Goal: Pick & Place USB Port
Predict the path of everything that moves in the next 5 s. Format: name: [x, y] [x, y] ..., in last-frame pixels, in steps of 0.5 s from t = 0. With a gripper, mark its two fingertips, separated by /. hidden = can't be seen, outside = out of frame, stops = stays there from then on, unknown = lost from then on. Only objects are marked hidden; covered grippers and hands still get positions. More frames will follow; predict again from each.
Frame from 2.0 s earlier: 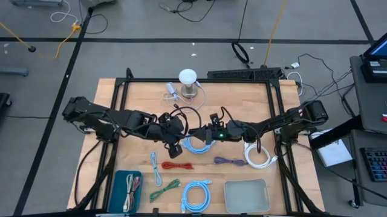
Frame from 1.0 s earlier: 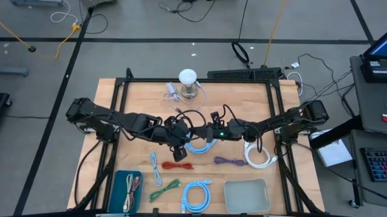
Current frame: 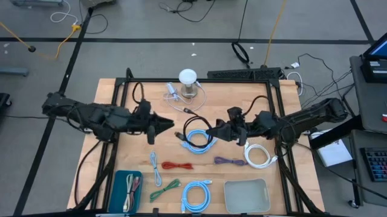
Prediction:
black coiled USB cable: [197, 131] [198, 135] [198, 138] [198, 139] [200, 136] [195, 154] [203, 163] [210, 168] [206, 166] [209, 165] [206, 162]
robot's left gripper: [175, 122]/[176, 125] [182, 125]/[181, 129] [189, 129]/[186, 133] [190, 135]/[189, 136] [189, 136]/[189, 136] [186, 150]/[186, 150] [194, 163]/[194, 163] [204, 158]/[204, 159] [200, 161]/[200, 161] [202, 156]/[202, 156] [203, 148]/[203, 148]
robot's right gripper: [207, 133]/[207, 133] [209, 137]/[209, 137] [209, 139]/[209, 139] [208, 139]/[208, 139] [213, 134]/[211, 133] [223, 130]/[217, 127] [227, 119]/[226, 115] [236, 133]/[238, 129] [244, 128]/[248, 126] [233, 140]/[235, 136] [217, 153]/[218, 148]

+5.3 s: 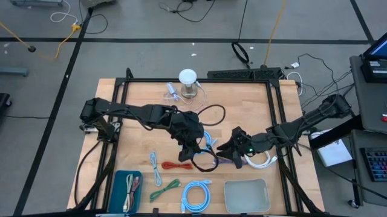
black coiled USB cable: [204, 160] [197, 161] [199, 158] [205, 155] [206, 153] [202, 142] [210, 125] [220, 108] [216, 105] [210, 108] [204, 120]
robot's left gripper: [200, 152]/[200, 152] [194, 154]/[194, 155] [195, 151]/[195, 151] [200, 148]/[200, 148] [202, 146]/[202, 146] [205, 128]/[204, 132] [184, 116]/[184, 121] [195, 118]/[194, 120] [198, 110]/[195, 115] [200, 112]/[198, 115] [193, 122]/[192, 123]
robot's right gripper: [216, 153]/[217, 149] [219, 162]/[219, 158] [216, 157]/[216, 153] [214, 153]/[215, 149] [214, 149]/[214, 148] [213, 140]/[213, 139] [221, 119]/[221, 119] [233, 110]/[233, 109] [229, 110]/[228, 109] [220, 111]/[220, 111] [215, 143]/[211, 139]

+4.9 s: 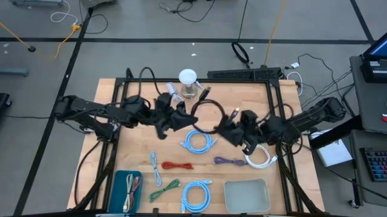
black coiled USB cable: [209, 115] [189, 138] [184, 155] [191, 150] [192, 149] [197, 148] [202, 148] [217, 160] [241, 181] [243, 185] [250, 195]
robot's left gripper: [196, 119]/[196, 120] [175, 138]/[174, 139] [176, 153]/[175, 154] [182, 148]/[181, 148] [182, 146]/[182, 146] [190, 147]/[190, 147] [190, 144]/[190, 144] [175, 146]/[171, 149] [170, 146]/[169, 148] [173, 146]/[171, 148] [174, 144]/[172, 146]
robot's right gripper: [217, 133]/[213, 129] [218, 148]/[214, 144] [213, 142]/[210, 139] [209, 147]/[206, 144] [209, 146]/[206, 143] [208, 145]/[206, 142] [208, 150]/[208, 149] [224, 159]/[224, 159] [247, 183]/[247, 183] [252, 190]/[252, 190] [257, 197]/[257, 197]

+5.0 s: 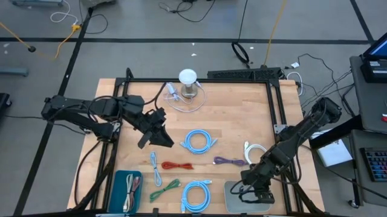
robot's right gripper: [257, 197]/[257, 197] [255, 197]/[255, 197] [252, 202]/[252, 202] [251, 197]/[251, 196] [249, 196]/[249, 191] [252, 198]/[252, 198] [252, 204]/[252, 204] [252, 204]/[252, 204] [250, 201]/[250, 201] [251, 196]/[251, 196] [249, 197]/[249, 196]

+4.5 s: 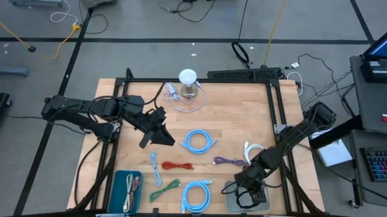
robot's right gripper: [251, 196]/[251, 196] [249, 197]/[249, 196] [247, 197]/[246, 191] [246, 188]/[246, 180] [246, 189]/[245, 183] [245, 187]/[245, 181] [245, 176]/[245, 170] [247, 161]/[248, 158] [244, 161]/[244, 161] [253, 169]/[253, 169] [250, 163]/[250, 163]

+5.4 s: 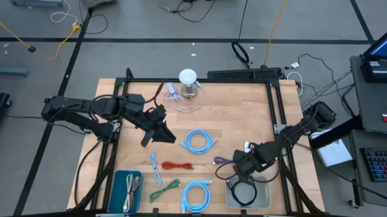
robot's right gripper: [246, 166]/[246, 166] [249, 171]/[249, 171] [251, 176]/[251, 176] [245, 177]/[245, 177] [243, 166]/[243, 166] [249, 172]/[249, 172] [253, 177]/[253, 177] [256, 178]/[256, 178] [258, 177]/[258, 177] [260, 166]/[260, 166] [250, 156]/[251, 155]

